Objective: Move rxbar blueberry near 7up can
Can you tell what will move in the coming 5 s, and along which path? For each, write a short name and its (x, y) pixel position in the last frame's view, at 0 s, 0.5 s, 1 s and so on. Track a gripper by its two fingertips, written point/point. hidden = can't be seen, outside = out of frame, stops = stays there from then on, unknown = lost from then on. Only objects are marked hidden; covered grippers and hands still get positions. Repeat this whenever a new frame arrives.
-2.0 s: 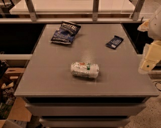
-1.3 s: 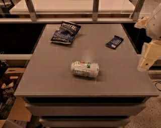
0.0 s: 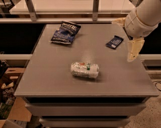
robot gripper: (112, 23)/(129, 61) (107, 21)/(130, 55) (104, 22)/(131, 50) (102, 25)/(130, 49) (101, 29)/(129, 48) (101, 31)/(126, 50) (102, 33)/(126, 51) (105, 35)/(128, 51) (108, 38)/(128, 50) (111, 37)/(125, 47) (112, 37)/(122, 45)

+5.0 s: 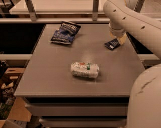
dark blue rxbar blueberry bar: (114, 43) (112, 43) (110, 41) (106, 41) (101, 43) (99, 45) (100, 46) (101, 47) (100, 48) (98, 48) (97, 51)
robot gripper: (112, 37)/(122, 45) (110, 36)/(119, 44) (108, 35)/(118, 42) (105, 34)/(115, 41) (99, 36)/(109, 43) (97, 38)/(107, 45) (98, 39)/(108, 46) (98, 39)/(109, 46) (97, 40)/(108, 47) (96, 40)/(107, 48) (93, 38)/(110, 48)

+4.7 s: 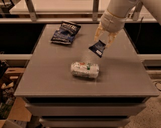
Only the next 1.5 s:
dark blue rxbar blueberry bar: (98, 48) (97, 52) (96, 56) (95, 59)
robot gripper: (96, 40)/(106, 48) (91, 37)/(112, 49) (86, 34)/(118, 49) (83, 31)/(121, 50)

